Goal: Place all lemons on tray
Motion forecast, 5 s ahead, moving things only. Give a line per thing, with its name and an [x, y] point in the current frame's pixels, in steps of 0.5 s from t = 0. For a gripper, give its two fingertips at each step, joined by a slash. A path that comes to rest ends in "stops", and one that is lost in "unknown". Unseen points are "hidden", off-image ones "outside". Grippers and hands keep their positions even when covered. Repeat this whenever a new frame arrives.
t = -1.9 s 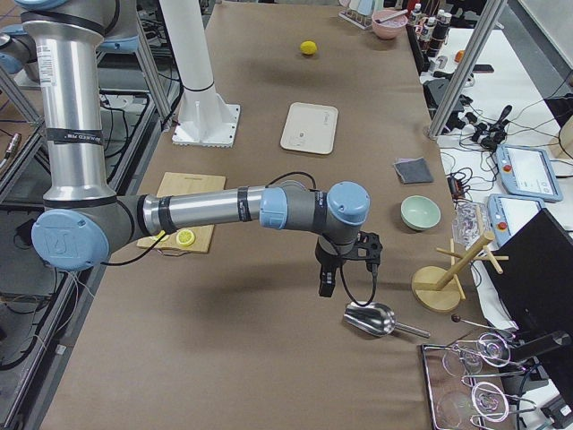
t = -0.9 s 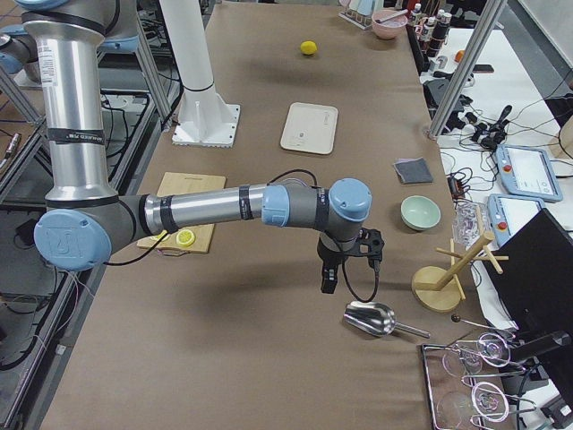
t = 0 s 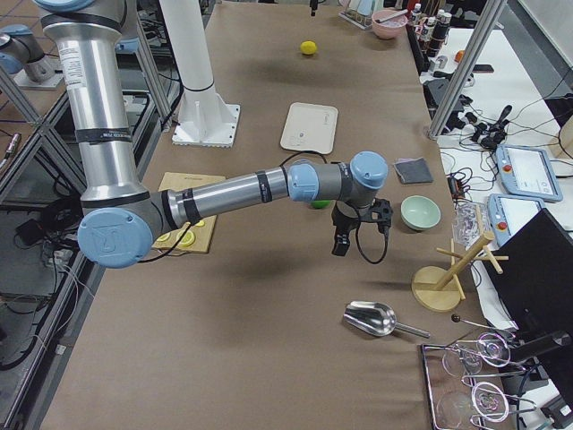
yellow lemon: [308, 47] [308, 47] [308, 47] [308, 48] [308, 48] [315, 44] [332, 32] [343, 25] [341, 38] [339, 49] [338, 53]
green lime: [321, 201] [321, 201] [321, 201] [321, 201] [321, 201] [321, 201] [325, 194] [332, 169] [323, 147] [314, 127] [316, 132]
robot's left gripper: [312, 12]/[314, 20] [312, 28]/[314, 36] [310, 39]/[312, 47] [308, 45]/[310, 53] [308, 47]/[309, 53] [310, 45]/[311, 51] [333, 29]/[333, 36] [345, 21]/[346, 28] [342, 34]/[343, 42] [337, 48]/[340, 56] [335, 52]/[339, 60]
robot's right gripper: [337, 221]/[336, 247] [338, 199]/[338, 222] [335, 189]/[337, 210] [331, 188]/[335, 208] [323, 190]/[327, 208] [322, 194]/[326, 209] [326, 195]/[328, 206] [337, 161]/[339, 172] [327, 132]/[328, 142] [316, 124]/[317, 133] [319, 122]/[321, 136]

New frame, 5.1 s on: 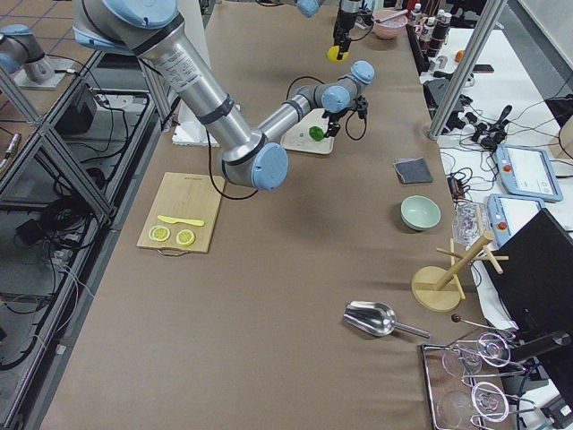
yellow lemon: [338, 54] [327, 70] [316, 90] [310, 102] [309, 109] [308, 115] stops
green lime: [316, 133] [319, 123] [326, 115] [328, 113] [325, 114] [322, 115] stops
robot's left gripper: [335, 53]/[338, 60] [327, 65]/[331, 73] [312, 88]/[317, 97] [306, 100]/[310, 109] [304, 97]/[310, 109] [315, 75]/[321, 87] [321, 44]/[324, 55] [321, 21]/[322, 32] [323, 6]/[323, 16] outside/[318, 4] outside
robot's right gripper: [324, 120]/[326, 138] [338, 141]/[340, 161] [345, 160]/[348, 182] [346, 164]/[348, 185] [348, 166]/[351, 187] [360, 177]/[364, 200] [366, 204]/[369, 229] [343, 222]/[343, 247] [330, 231]/[329, 258] [327, 242]/[326, 270] [327, 243]/[326, 272]

